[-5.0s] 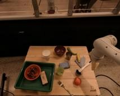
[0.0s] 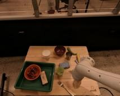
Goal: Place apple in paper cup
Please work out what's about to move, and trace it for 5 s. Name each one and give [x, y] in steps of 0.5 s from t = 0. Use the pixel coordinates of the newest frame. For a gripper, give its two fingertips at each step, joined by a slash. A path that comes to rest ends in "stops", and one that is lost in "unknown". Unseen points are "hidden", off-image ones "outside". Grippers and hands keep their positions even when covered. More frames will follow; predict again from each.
red apple: [77, 81] [77, 81] [77, 80] [76, 79] [75, 79] [74, 78] [73, 77] [72, 76] [71, 77] [70, 79] [72, 80]
robot's right gripper: [76, 88]/[70, 73] [79, 91]/[73, 76] [79, 90]/[74, 79] [77, 85]/[76, 83] [76, 84]/[75, 83] [75, 82]/[74, 81] [74, 79]/[72, 77] [74, 83]/[69, 74] [73, 84]/[66, 71] [70, 82]/[63, 69] [69, 82]/[61, 70]

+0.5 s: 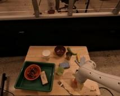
red apple: [77, 81] [77, 80] [76, 79] [75, 79] [74, 78] [73, 77] [72, 76] [71, 77] [70, 79] [72, 80] [70, 81]
robot's right gripper: [79, 91]/[73, 76] [79, 90]/[74, 79] [77, 85]/[76, 83] [76, 84]/[75, 83] [75, 82]/[74, 81] [74, 79]/[72, 77] [74, 83]/[69, 74] [73, 84]/[66, 71] [70, 82]/[63, 69] [69, 82]/[61, 70] [70, 80]/[63, 67]

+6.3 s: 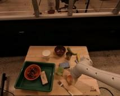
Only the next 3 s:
red apple: [70, 79] [70, 79] [70, 78] [72, 75] [71, 73] [71, 70] [70, 67]
robot's right gripper: [72, 85]/[67, 71] [71, 84]/[68, 74] [70, 81]/[69, 78] [70, 77]/[70, 76] [71, 73]/[71, 73] [71, 70]/[70, 69] [70, 70]/[68, 64]

